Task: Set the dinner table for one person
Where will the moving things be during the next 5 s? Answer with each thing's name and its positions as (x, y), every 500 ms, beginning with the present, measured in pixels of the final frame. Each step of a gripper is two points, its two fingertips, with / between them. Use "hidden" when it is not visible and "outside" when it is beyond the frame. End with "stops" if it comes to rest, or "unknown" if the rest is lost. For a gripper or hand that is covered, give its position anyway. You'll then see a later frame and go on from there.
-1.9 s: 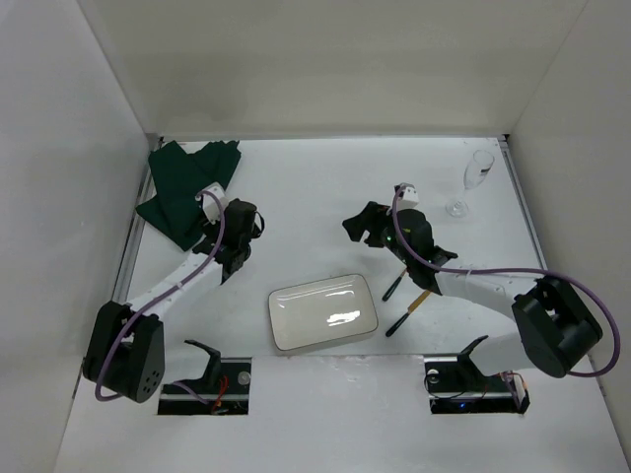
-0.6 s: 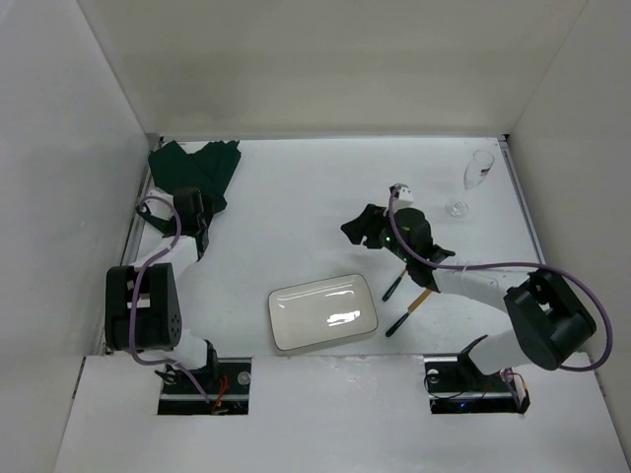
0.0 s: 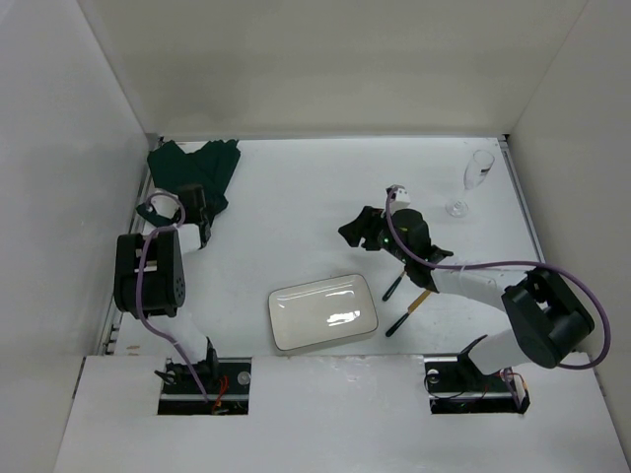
dark green cloth placemat: (187, 184) (246, 184) (258, 188) (266, 190) (266, 190) (266, 190) (266, 190) (266, 190) (266, 190) (269, 190) (298, 197)
robot's left gripper: (208, 212)/(210, 207) (289, 207)/(293, 203) (317, 223)/(329, 215) (231, 254)/(241, 241) (230, 264)/(241, 251) (230, 264)/(241, 251) (232, 263)/(242, 250) (232, 263)/(242, 250) (232, 263)/(242, 250) (231, 263)/(241, 250) (231, 257)/(241, 242)
robot's right gripper: (339, 229)/(356, 230) (347, 223)/(364, 225) (355, 228)/(369, 232) (330, 222)/(344, 227) (317, 211)/(331, 221) (322, 212)/(333, 224) (331, 206)/(343, 219) (326, 206)/(335, 216) (322, 202)/(331, 209) (329, 207)/(329, 207) (377, 208)/(377, 208)

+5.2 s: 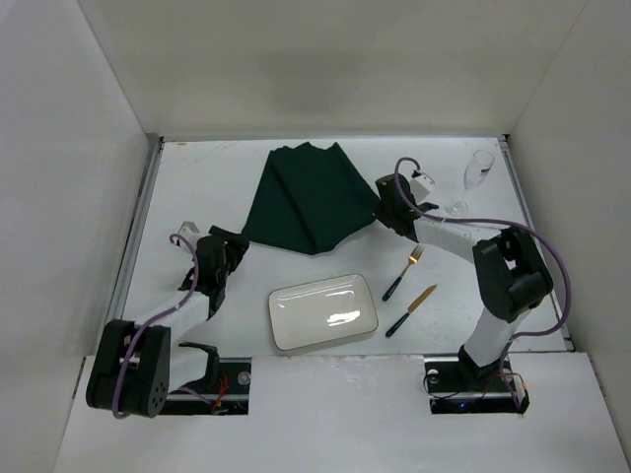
dark green cloth placemat: (310, 200) (314, 200) (316, 201) (316, 214) (315, 214) (315, 216) (315, 223) stops
robot's left gripper: (234, 251)/(245, 236) (250, 238)/(255, 232) (246, 234)/(248, 232) (232, 259)/(244, 249) (225, 271)/(241, 258) (235, 264)/(240, 260) (232, 266)/(235, 263) (223, 269)/(232, 259) (225, 265)/(237, 254) (235, 259)/(247, 249) (233, 256)/(245, 245)
robot's right gripper: (382, 211)/(382, 211) (384, 215)/(384, 215) (400, 228)/(400, 228) (396, 232)/(405, 239) (393, 233)/(405, 241) (396, 242)/(396, 242) (393, 260)/(393, 260) (376, 250)/(390, 255) (365, 296)/(380, 298) (357, 306)/(367, 306) (361, 300)/(361, 300)

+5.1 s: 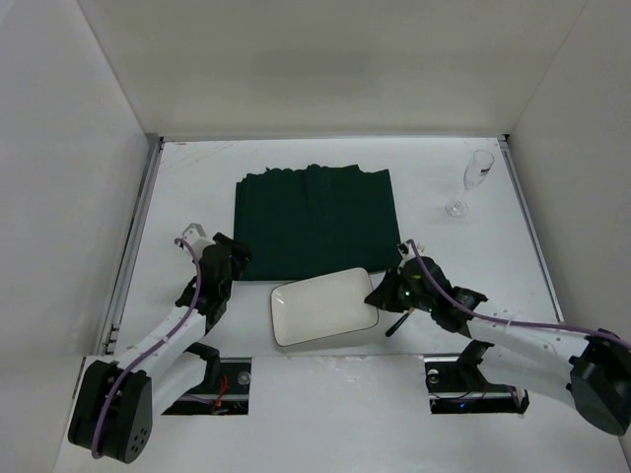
white rectangular plate: (324, 306) (310, 260) (307, 229) (307, 212) stops
robot's left gripper: (233, 255)/(244, 244) (229, 251)/(240, 240) (228, 254)/(239, 243) (229, 254)/(240, 243) (231, 254)/(242, 243) (237, 254)/(248, 245) (254, 249)/(262, 245) (252, 248)/(262, 243) (255, 251)/(265, 246) stops
robot's right gripper: (365, 300)/(365, 300) (352, 255)/(353, 256) (344, 214)/(344, 215) (345, 212)/(345, 213) (344, 205)/(351, 209) (359, 192)/(365, 194) (441, 137)/(441, 137) (496, 147)/(510, 155) (478, 154)/(506, 169) (471, 155)/(497, 167) (472, 154)/(493, 164)

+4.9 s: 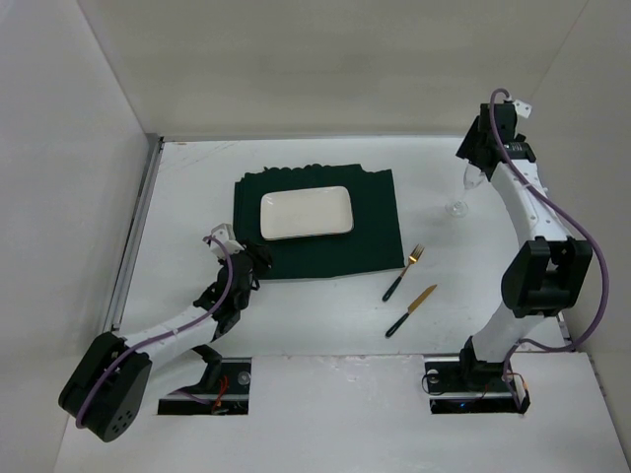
clear champagne glass: (471, 182) (470, 180) (459, 176) (415, 160) (379, 155) (379, 156) (380, 157) (386, 157) stops
robot's left gripper: (256, 251)/(267, 246) (256, 251)/(267, 245) (256, 251)/(267, 245) (256, 251)/(267, 245) (258, 252)/(269, 247) (257, 252)/(268, 247) (258, 252)/(268, 247) (258, 253)/(269, 247) (259, 254)/(271, 249) (279, 256)/(290, 253) (353, 266)/(366, 271)
robot's right gripper: (471, 153)/(494, 164) (474, 155)/(492, 164) (472, 153)/(491, 161) (415, 130)/(435, 136) (375, 131)/(395, 134) (373, 134)/(392, 136) (368, 133)/(395, 135) (375, 122)/(405, 125) (389, 129)/(418, 134) (409, 138)/(433, 144) (451, 212)/(452, 212)

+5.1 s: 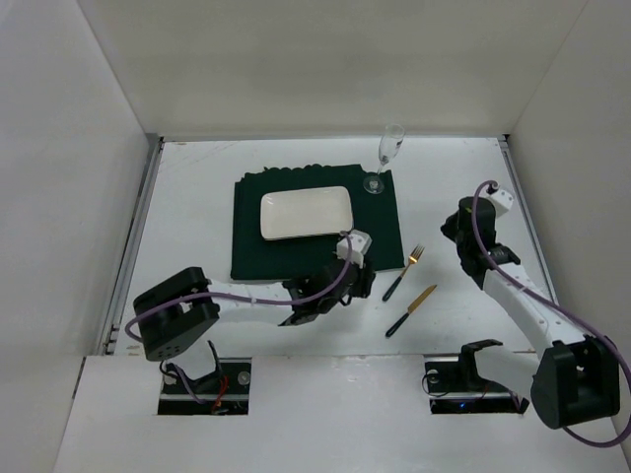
gold fork with dark handle: (403, 273) (403, 273) (405, 280) hidden hidden hidden hidden hidden hidden (246, 227) (246, 227)
robot's left gripper: (361, 269)/(375, 275) (385, 291)/(399, 302) (391, 292)/(396, 296) (362, 271)/(368, 275) (257, 238)/(263, 237) (246, 250)/(253, 249) (247, 245)/(253, 245) (241, 244)/(255, 244) (270, 228)/(274, 227) (300, 248)/(307, 247) (298, 246)/(308, 245)
robot's right gripper: (449, 218)/(451, 219) (441, 230)/(450, 237) (440, 231)/(448, 238) (461, 224)/(469, 234) (445, 233)/(453, 241) (441, 234)/(449, 242) (436, 234)/(445, 243) (432, 236)/(441, 244) (425, 237)/(425, 237) (400, 281)/(411, 284) (391, 319)/(404, 322)

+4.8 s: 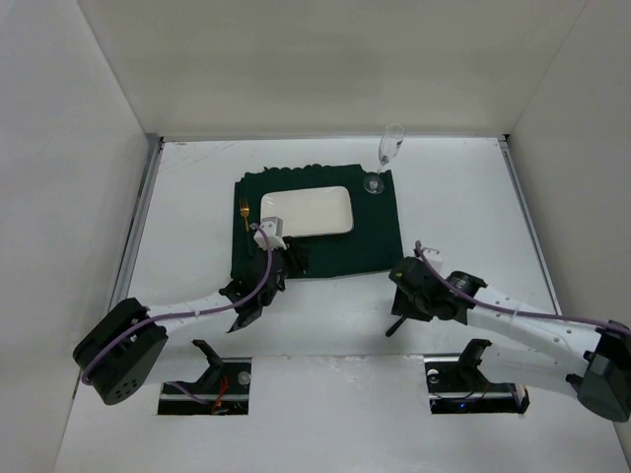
gold knife with dark handle: (411, 310) (411, 310) (404, 306) (396, 301) (395, 301) (392, 295) (384, 265) (375, 235) (368, 210) (367, 214) (365, 218)
robot's right gripper: (394, 309)/(407, 312) (394, 325)/(406, 328) (390, 324)/(398, 326) (394, 323)/(394, 323) (390, 320)/(402, 325) (390, 321)/(393, 321) (408, 303)/(411, 304) (372, 251)/(375, 251) (368, 232)/(370, 232) (366, 235)/(369, 235) (365, 225)/(375, 226)

